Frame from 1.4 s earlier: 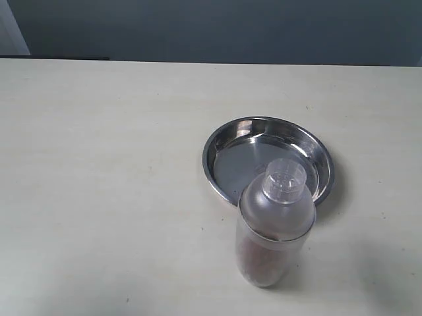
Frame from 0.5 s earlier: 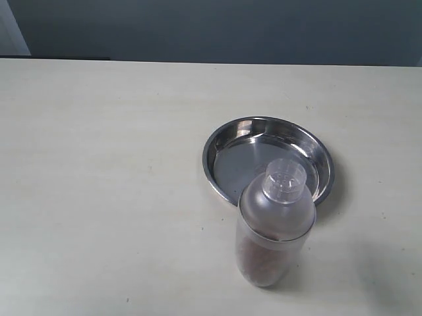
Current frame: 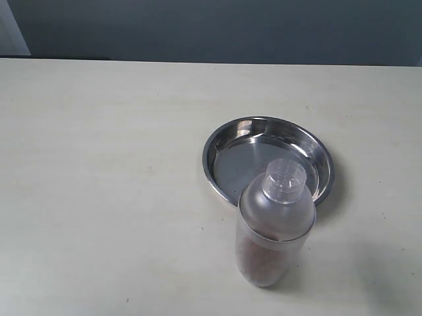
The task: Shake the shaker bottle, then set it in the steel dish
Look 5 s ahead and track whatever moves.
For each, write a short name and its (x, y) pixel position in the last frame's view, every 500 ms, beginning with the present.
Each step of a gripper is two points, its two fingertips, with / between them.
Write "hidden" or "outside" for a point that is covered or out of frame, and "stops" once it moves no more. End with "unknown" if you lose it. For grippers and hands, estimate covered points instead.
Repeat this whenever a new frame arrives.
robot's left gripper: outside outside outside outside outside (58, 142)/(58, 142) (114, 180)/(129, 198) (168, 185)/(190, 227) (182, 174)/(203, 213) (192, 222)/(209, 270) (211, 204)/(230, 254)

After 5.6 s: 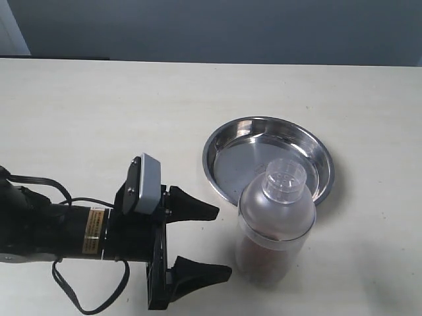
clear plastic shaker bottle: (274, 224) (274, 224) (274, 224) (279, 224) (280, 219) (286, 221) (293, 218) (296, 222) (300, 231) (307, 232) (314, 228)
robot's left gripper: (223, 209)/(236, 265) (226, 205)/(239, 261) (234, 202)/(246, 258) (260, 203)/(274, 264) (252, 202)/(272, 257) (269, 213)/(292, 265) (277, 203)/(303, 248) (282, 212)/(304, 262) (284, 223)/(300, 282) (295, 221)/(318, 279) (300, 223)/(324, 284)

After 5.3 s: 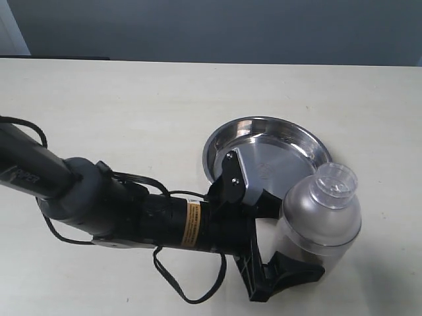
clear plastic shaker bottle: (318, 226) (323, 228) (323, 228) (308, 224) (290, 219) (288, 228) (292, 245) (297, 261) (298, 260) (296, 255) (296, 253)
robot's left gripper: (305, 215)/(333, 274) (309, 217)/(339, 276) (310, 218)/(339, 276) (303, 220)/(331, 280) (272, 211)/(303, 266) (278, 226)/(303, 290) (278, 229)/(306, 288) (286, 251)/outside (288, 246)/outside (279, 236)/(307, 310) (294, 219)/(324, 297)

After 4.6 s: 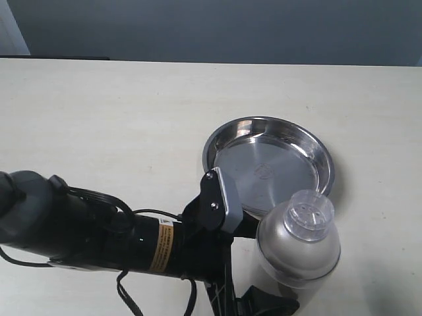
clear plastic shaker bottle: (296, 253) (296, 253) (295, 248) (295, 246) (297, 241) (297, 240) (297, 236) (296, 231) (292, 208) (237, 145) (139, 160)
robot's left gripper: (279, 235)/(308, 309) (293, 218)/(324, 295) (288, 224)/(320, 291) (290, 221)/(321, 290) (306, 198)/(340, 270) (309, 196)/(343, 269) (313, 194)/(347, 267) (313, 194)/(344, 256) (309, 187)/(340, 250) (249, 102)/(290, 170) (117, 86)/(173, 127)

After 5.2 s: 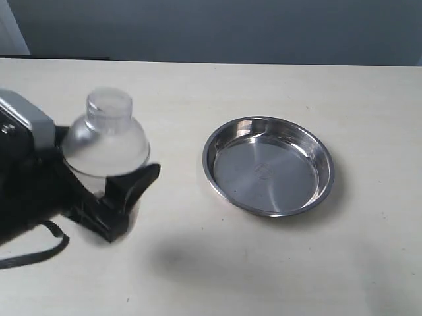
clear plastic shaker bottle: (107, 165) (57, 112) (62, 87) (74, 122) (60, 61) (50, 73) (51, 72) (60, 77) (45, 99) (52, 71) (67, 100)
robot's left gripper: (102, 127)/(156, 159) (20, 64)/(89, 76) (67, 66)/(130, 90) (66, 87)/(125, 112) (36, 17)/(103, 35) (25, 66)/(89, 74) (47, 39)/(112, 68) (47, 31)/(113, 56) (18, 69)/(75, 63) outside (70, 56)/(128, 77)

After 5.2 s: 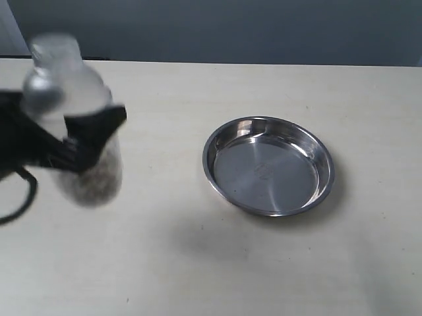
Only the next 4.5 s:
clear plastic shaker bottle: (75, 121) (45, 58) (45, 85) (44, 113) (53, 124) (78, 121) (110, 108) (132, 93) (126, 82) (116, 79)
robot's left gripper: (64, 71)/(121, 87) (24, 14)/(91, 37) (40, 91)/(98, 103) (7, 95)/(65, 90) (54, 87)/(109, 99) (95, 96)/(147, 130) (94, 3)/(152, 20) outside (102, 6)/(162, 21) (113, 69)/(169, 89)

